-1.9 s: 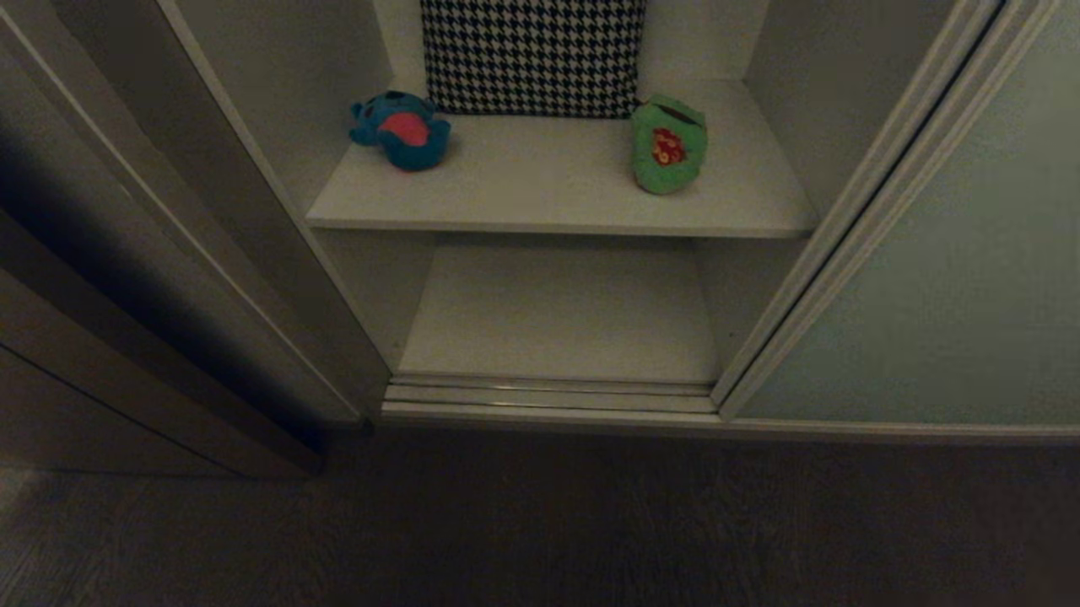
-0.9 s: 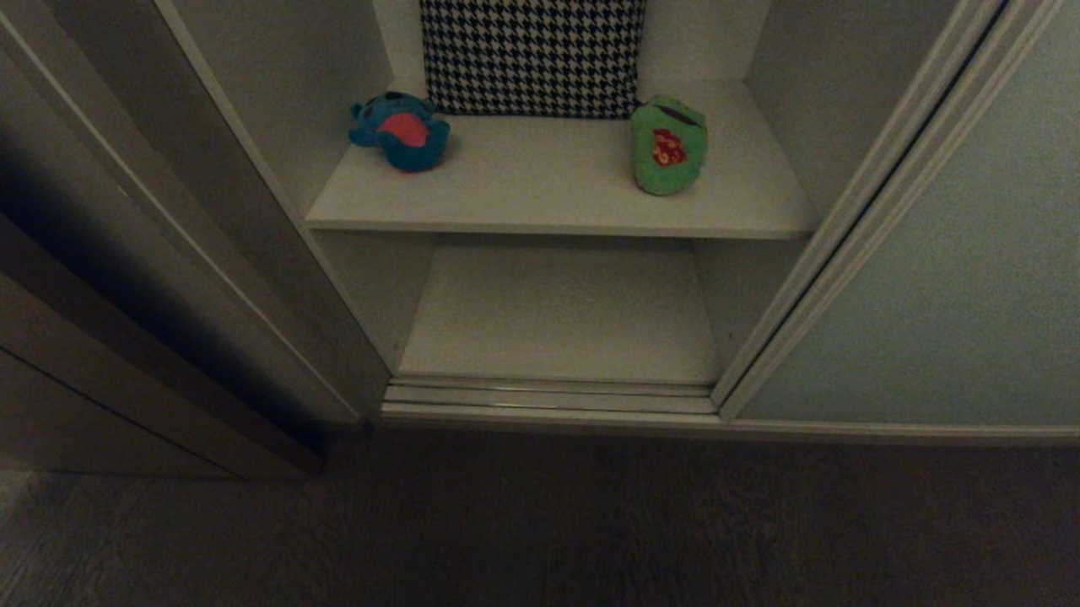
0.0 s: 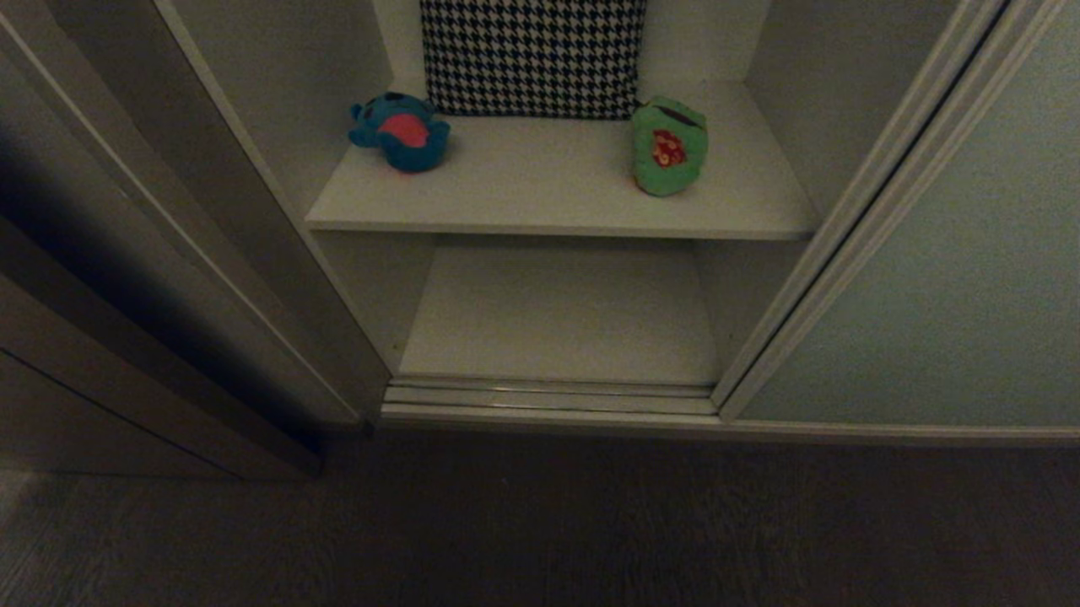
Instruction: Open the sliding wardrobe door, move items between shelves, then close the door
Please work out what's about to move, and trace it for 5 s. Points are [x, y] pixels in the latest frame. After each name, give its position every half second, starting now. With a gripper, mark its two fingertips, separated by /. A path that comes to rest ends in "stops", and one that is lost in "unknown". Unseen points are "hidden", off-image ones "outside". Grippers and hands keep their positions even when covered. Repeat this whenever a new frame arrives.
pale green sliding wardrobe door: [952, 258] [952, 258] [952, 258] [952, 258] [952, 258] [952, 258] [942, 252] [914, 238] [830, 218] [745, 199] [700, 190]
robot's right gripper: outside outside outside [1020, 178]/[1021, 179] [955, 191]/[956, 192] [942, 185]/[943, 186] [907, 194]/[908, 194] [811, 186]/[812, 186] [702, 193]/[703, 194] [804, 217]/[805, 217] [957, 205]/[959, 206]

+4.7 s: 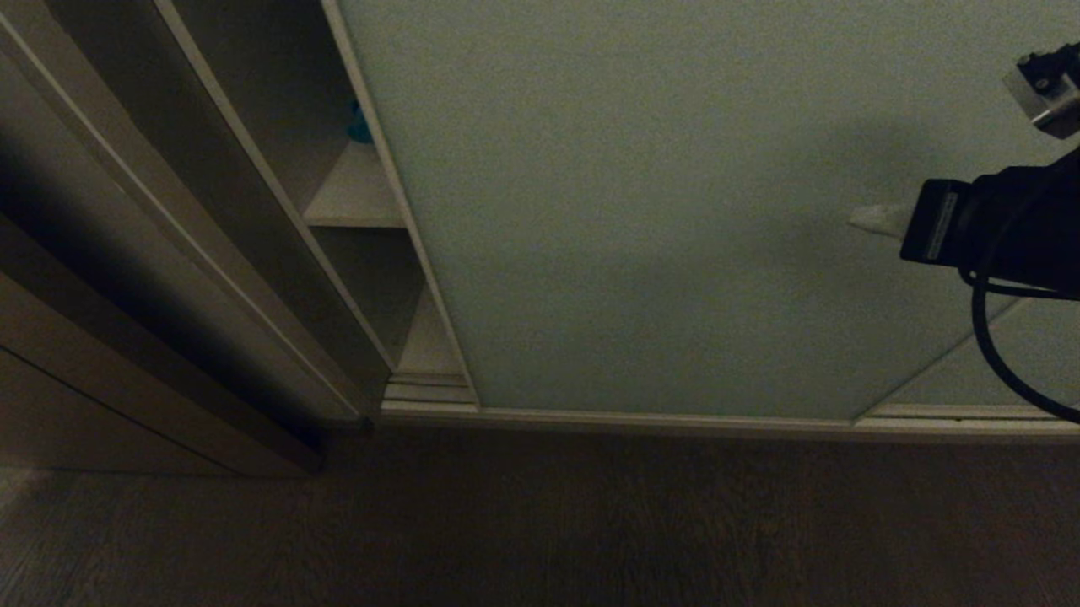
pale green sliding wardrobe door: [717, 192] [692, 189] [667, 186] [651, 184] [660, 185] [632, 182] [609, 180] [587, 177] stops
robot's right gripper: [853, 216]/[855, 216] [1028, 205]/[1030, 206] outside [1028, 175]/[1030, 176] [998, 177]/[999, 178] [976, 171]/[977, 172] [1068, 216]/[1070, 216] outside [1028, 212]/[1029, 213] [1025, 248]/[1026, 248] outside

